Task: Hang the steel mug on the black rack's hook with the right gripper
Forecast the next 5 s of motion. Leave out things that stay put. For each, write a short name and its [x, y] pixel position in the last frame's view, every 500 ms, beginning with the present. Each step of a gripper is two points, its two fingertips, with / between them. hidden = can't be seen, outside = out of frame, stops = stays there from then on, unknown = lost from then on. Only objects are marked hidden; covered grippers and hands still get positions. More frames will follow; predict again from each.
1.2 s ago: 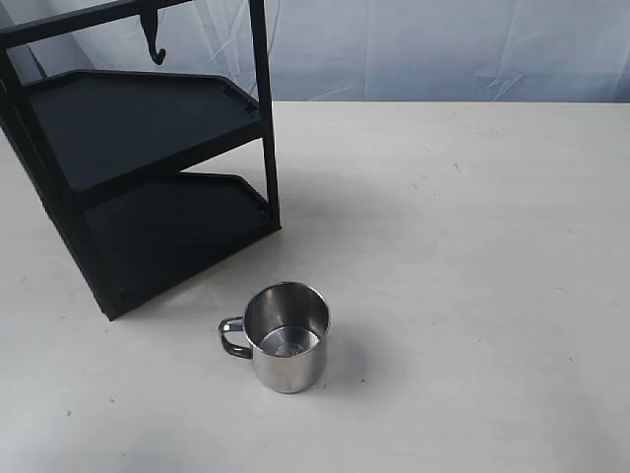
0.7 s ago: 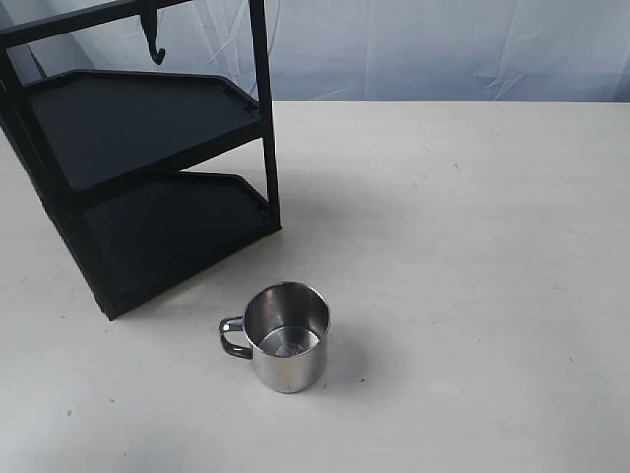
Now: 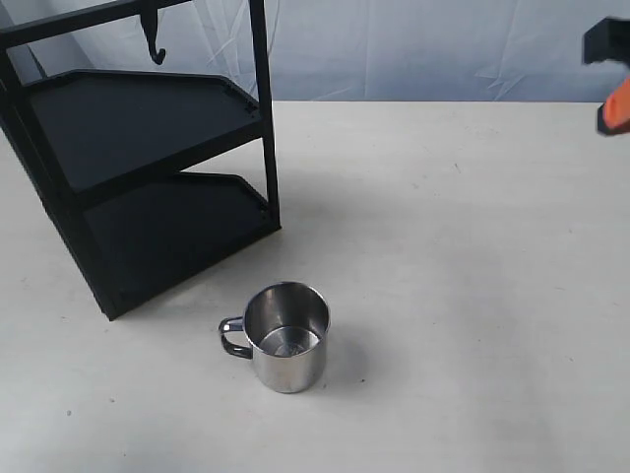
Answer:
steel mug: [282, 337] [282, 337] [278, 336] [255, 328] [232, 320] [208, 281] [181, 111] [183, 110] [185, 109] [185, 108] [188, 118]
robot's right gripper: [597, 124]/[597, 124] [383, 239]/[388, 238] [326, 268]/[373, 264] [290, 321]/[337, 310] [312, 322]/[314, 321] [245, 267]/[247, 268] [229, 136]/[230, 139] [225, 139]/[226, 142] [224, 138]/[225, 140] [223, 137]/[225, 140] [226, 150]/[227, 153]

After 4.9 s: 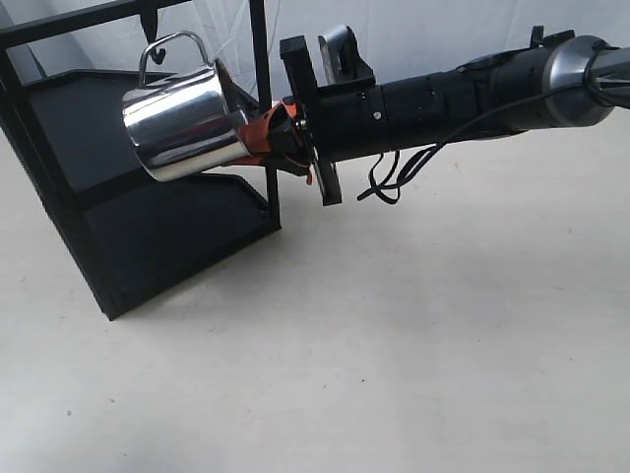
steel mug: [187, 116] [189, 126] [189, 129] [185, 120] [192, 116] stops
robot's right gripper: [226, 148]/[227, 150] [228, 159]/[230, 162] [227, 155]/[228, 157] [220, 139]/[235, 172] [280, 88]/[293, 127] [468, 20]/[468, 20] outside outside outside outside outside

